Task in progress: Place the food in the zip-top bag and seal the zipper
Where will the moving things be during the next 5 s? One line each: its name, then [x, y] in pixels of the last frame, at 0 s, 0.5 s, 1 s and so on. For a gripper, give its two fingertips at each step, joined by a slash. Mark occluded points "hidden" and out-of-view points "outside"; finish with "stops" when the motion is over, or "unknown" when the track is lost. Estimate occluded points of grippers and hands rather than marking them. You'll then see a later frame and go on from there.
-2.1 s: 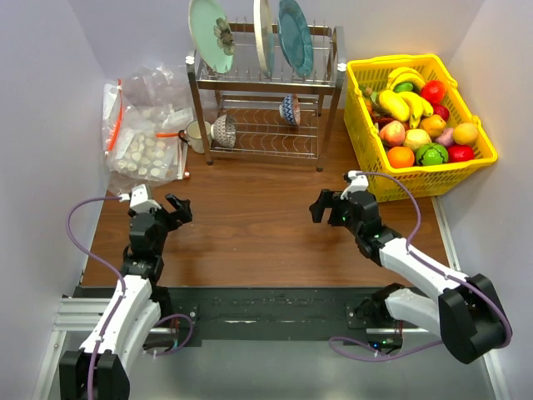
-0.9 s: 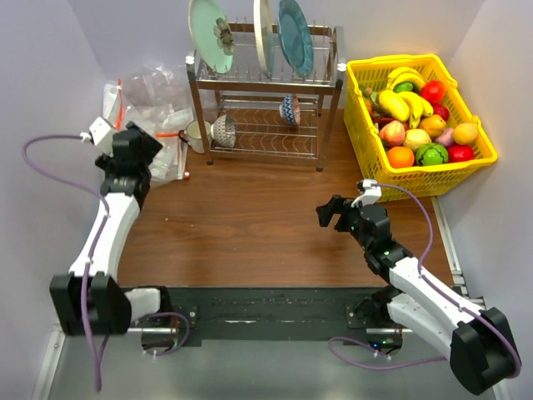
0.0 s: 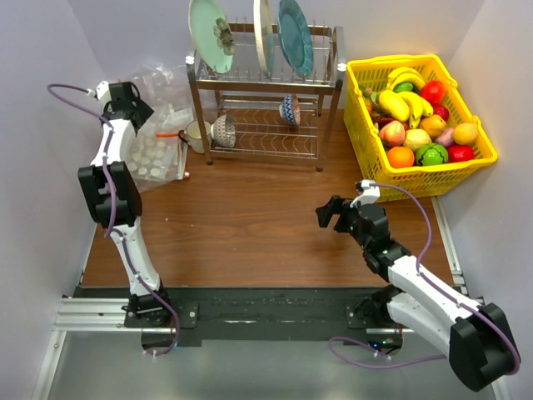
clear zip-top bag with orange zipper: [157, 108] [157, 108] [157, 107] [157, 94] [146, 86] [179, 142] [248, 209] [261, 213] stops
robot's left gripper: [129, 130]/[145, 114] [144, 130]/[158, 115] [154, 101]/[162, 91] [148, 88]/[148, 88] [119, 83]/[119, 83] [153, 139]/[153, 139] [207, 200]/[218, 190] [209, 204]/[226, 198] [213, 221]/[228, 217] [215, 232]/[230, 229] [221, 236]/[229, 233]
robot's right gripper: [317, 209]/[341, 211] [316, 210]/[340, 211] [316, 211]/[340, 212] [315, 212]/[339, 213] [313, 214]/[337, 214] [307, 214]/[329, 213] [305, 217]/[327, 216] [296, 232]/[312, 230] [284, 223]/[298, 222] [290, 207]/[290, 207] [295, 212]/[295, 212]

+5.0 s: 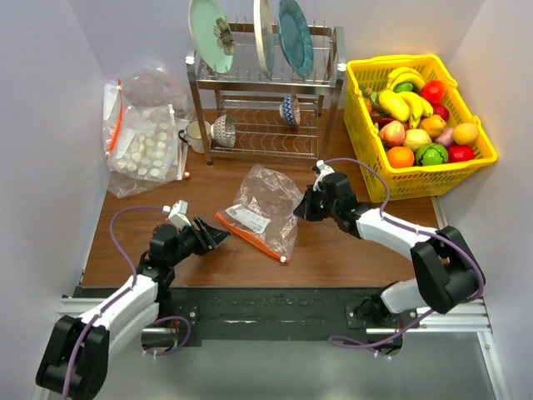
clear zip-top bag with orange zipper: [264, 211] [266, 212] [266, 212] [266, 214] [266, 210] [267, 200] [267, 195] [264, 198] [266, 198] stops
robot's left gripper: [221, 236]/[229, 233] [230, 239]/[235, 236] [231, 240]/[237, 237] [237, 237]/[243, 235] [243, 235]/[243, 235] [248, 210]/[248, 210] [242, 205]/[242, 205] [244, 209]/[244, 209] [253, 209]/[253, 209] stops
robot's right gripper: [295, 212]/[295, 212] [296, 214]/[296, 214] [296, 216]/[296, 216] [296, 217]/[296, 217] [294, 220]/[298, 220] [274, 220]/[282, 215] [285, 216]/[303, 206] [266, 226]/[273, 221] [254, 224]/[260, 219] [253, 219]/[259, 215] [255, 217]/[262, 212]

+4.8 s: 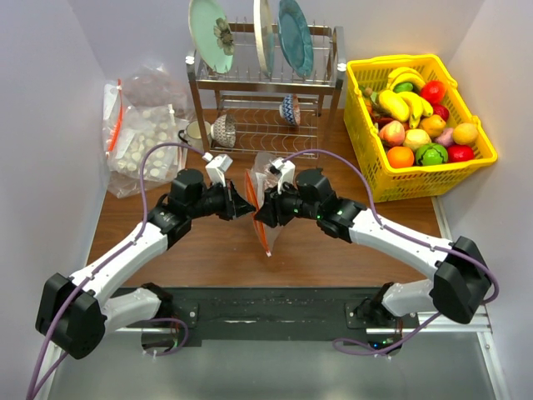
clear zip-top bag with orange zipper: [269, 199] [269, 200] [267, 202] [265, 198] [265, 194] [266, 189] [269, 192] [247, 188] [207, 196] [218, 210] [231, 212]
robot's left gripper: [255, 208]/[255, 208] [255, 209]/[255, 209] [255, 211]/[255, 211] [251, 208]/[251, 208] [230, 200]/[230, 200] [227, 201]/[237, 202] [235, 207]/[243, 208] [233, 197]/[233, 197] [199, 179]/[199, 179] [216, 217]/[216, 217] [226, 208]/[226, 208]
robot's right gripper: [255, 217]/[262, 212] [256, 218]/[262, 212] [254, 218]/[260, 213] [264, 214]/[264, 214] [290, 197]/[290, 197] [285, 194]/[286, 194] [274, 195]/[274, 195] [272, 203]/[272, 203] [225, 210]/[225, 210] [246, 225]/[246, 225] [268, 230]/[269, 230]

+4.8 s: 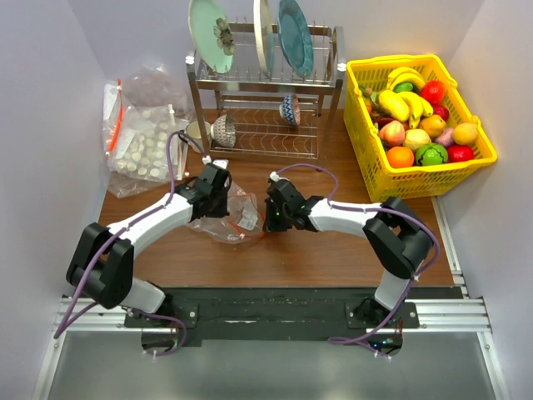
clear zip-top bag with orange zipper: [230, 215] [233, 205] [236, 198] [240, 194] [246, 187] [247, 186] [247, 187] [248, 187] [251, 187] stops
bunch of tan longans on twigs: [372, 102] [372, 102] [372, 102] [372, 102] [372, 102] [378, 97] [364, 97] [307, 139] [263, 181] [262, 189] [272, 189]
robot's left gripper: [222, 212]/[222, 212] [233, 202]/[233, 202] [241, 194]/[241, 194] [243, 194]/[243, 194] [245, 187]/[245, 187] [244, 187]/[244, 187] [246, 190]/[246, 190] [249, 186]/[249, 186] [255, 180]/[255, 180] [255, 183]/[255, 183] [252, 183]/[252, 183]
robot's right gripper: [265, 228]/[265, 228] [265, 219]/[276, 216] [326, 150]/[344, 152] [382, 103]/[401, 110] [385, 108]/[396, 113] [386, 107]/[387, 108] [401, 91]/[401, 91] [322, 138]/[322, 138] [297, 186]/[297, 186] [297, 189]/[297, 189] [310, 190]/[310, 190]

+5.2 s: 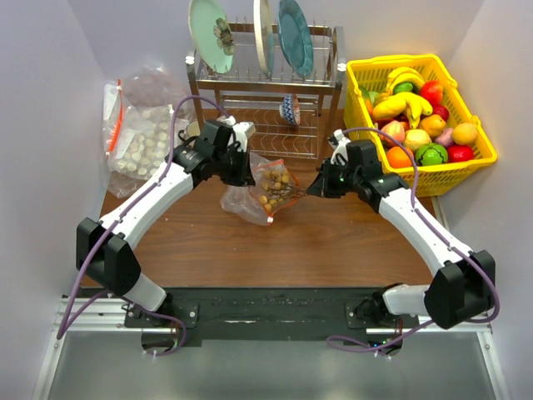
clear zip-top bag with orange zipper: [257, 191] [253, 191] [249, 188] [257, 191] [277, 182] [278, 181] [268, 180] [258, 180] stops
bunch of tan longans on twigs: [277, 190] [258, 188] [243, 196] [242, 198] [280, 195] [284, 192] [264, 187] [255, 186] stops
pink-orange peach: [392, 133] [392, 133] [392, 133] [392, 133] [392, 133] [392, 133] [392, 133] [392, 133] [392, 133] [391, 134] [392, 120]
robot's left gripper: [255, 183]/[255, 183] [267, 184]/[267, 184] [263, 171]/[263, 171] [265, 177]/[265, 177] [260, 184]/[260, 184] [257, 182]/[257, 182] [245, 166]/[245, 166] [249, 175]/[249, 175] [252, 178]/[252, 178] stops
robot's right gripper: [308, 191]/[308, 191] [277, 186]/[277, 185] [265, 197]/[266, 197] [257, 199]/[264, 198] [269, 183]/[282, 180] [290, 159]/[305, 156] [340, 119]/[356, 120] [368, 106]/[387, 111] [386, 123]/[406, 130] [387, 128]/[403, 134] [388, 110]/[405, 117]

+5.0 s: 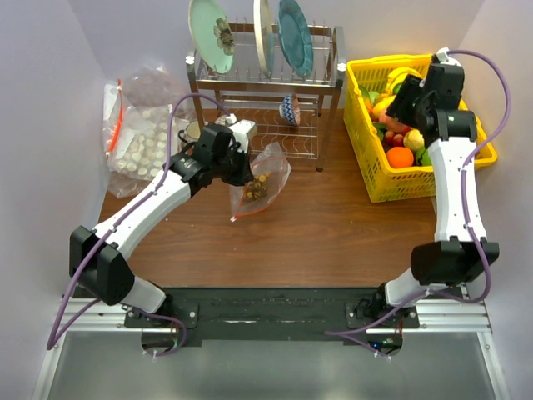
bunch of tan longans on twigs: [256, 186] [257, 188] [258, 188] [261, 188] [267, 186] [268, 188] [266, 193] stops
pink-orange peach: [394, 119] [347, 132] [286, 171] [278, 179] [270, 182] [250, 190] stops
robot's left gripper: [252, 178]/[252, 178] [255, 177]/[255, 177] [257, 174]/[257, 174] [261, 172]/[261, 172] [268, 171]/[268, 171] [265, 169]/[265, 169] [263, 178]/[263, 178] stops
robot's right gripper: [391, 109]/[408, 116] [349, 125]/[361, 130] [283, 170]/[292, 169] [276, 176]/[288, 176] [278, 174]/[295, 174] [309, 138]/[329, 138] [382, 131]/[416, 141] [398, 139]/[426, 156] [389, 144]/[411, 160] [397, 138]/[414, 151] [395, 137]/[420, 154]

